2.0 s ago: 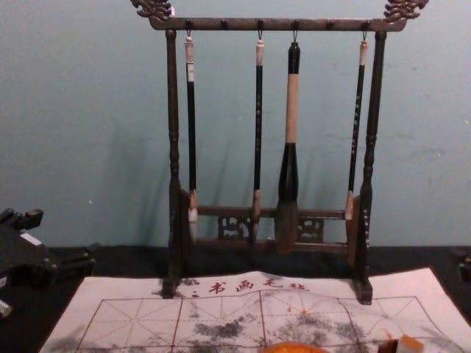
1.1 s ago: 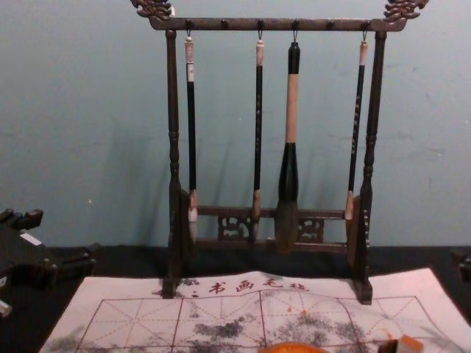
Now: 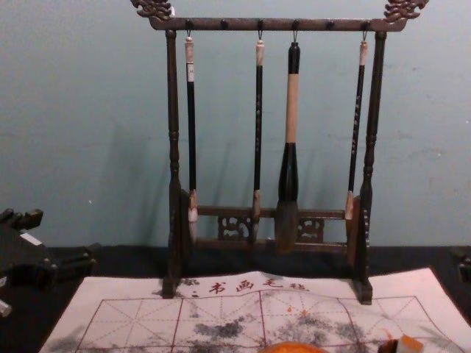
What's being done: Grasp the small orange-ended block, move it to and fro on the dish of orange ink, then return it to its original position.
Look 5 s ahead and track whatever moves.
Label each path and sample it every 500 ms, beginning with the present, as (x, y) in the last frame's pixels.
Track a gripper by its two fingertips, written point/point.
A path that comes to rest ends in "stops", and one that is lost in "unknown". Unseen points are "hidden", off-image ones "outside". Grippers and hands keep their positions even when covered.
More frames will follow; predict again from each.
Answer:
robot's right gripper: (458, 253)/outside (458, 253)/outside (467, 263)/outside (463, 269)/outside (427, 303)/(468, 259) outside/(443, 297) outside/(430, 320) outside/(425, 321) outside/(425, 321) outside/(419, 326) outside/(414, 339)

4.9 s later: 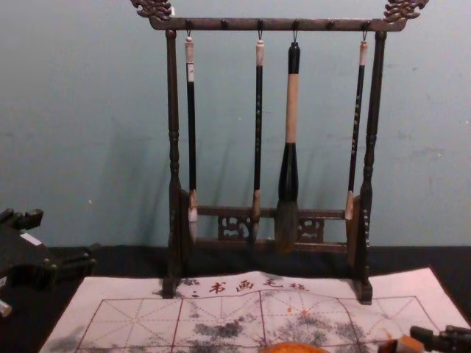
small orange-ended block: (408, 347) (409, 347) (412, 344) (412, 328) (406, 294) (359, 296) (315, 323) (293, 338) (285, 339) (291, 333) (305, 333)
robot's right gripper: outside/(414, 336) (410, 349)/(414, 343) (411, 348)/(415, 342) (421, 314)/(426, 309) (421, 271)/(425, 267) (364, 273)/(368, 269) (315, 306)/(318, 301) (289, 327)/(292, 321) (280, 325)/(284, 319) (288, 314)/(292, 308) (305, 313)/(308, 308)

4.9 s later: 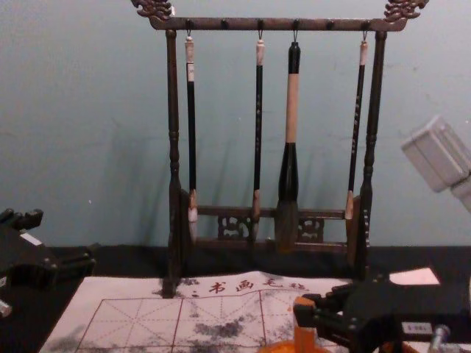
small orange-ended block: (305, 330) (308, 342) (280, 342) (285, 335) (297, 330) (311, 330) (297, 334) (282, 338) (294, 336) (305, 334) (317, 332)
robot's right gripper: (302, 310)/(305, 305) (303, 331)/(306, 324) (276, 330)/(279, 323) (274, 321)/(277, 315) (295, 307)/(298, 302) (312, 311)/(316, 306) (298, 326)/(302, 320) (279, 323)/(282, 318) (282, 313)/(286, 307) (305, 309)/(309, 304) (315, 313)/(319, 308)

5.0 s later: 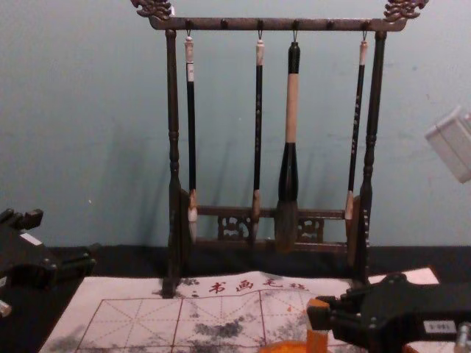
small orange-ended block: (317, 332) (297, 343) (281, 342) (279, 338) (289, 332) (307, 334) (308, 342) (307, 327) (307, 313) (359, 309) (411, 306)
robot's right gripper: (315, 313)/(319, 308) (294, 333)/(297, 327) (277, 330)/(281, 324) (276, 322)/(280, 317) (286, 312)/(290, 307) (303, 314)/(307, 309) (304, 329)/(307, 324) (286, 327)/(289, 321) (307, 291)/(311, 286) (374, 273)/(378, 268) (411, 283)/(415, 278)

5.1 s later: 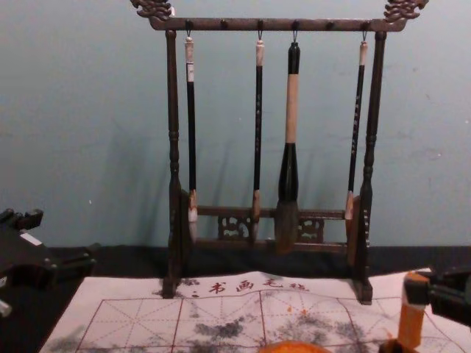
small orange-ended block: (413, 310) (410, 326) (407, 336) (406, 340) (408, 342) (411, 343) (415, 345) stops
robot's right gripper: (412, 286)/(417, 281) (411, 305)/(415, 301) (406, 322)/(410, 318) (405, 330)/(409, 325) (403, 332)/(407, 327) (403, 331)/(408, 326) (392, 339)/(411, 318) (385, 348)/(419, 311) (398, 277)/(442, 248) (432, 255)/outside (444, 293)/outside

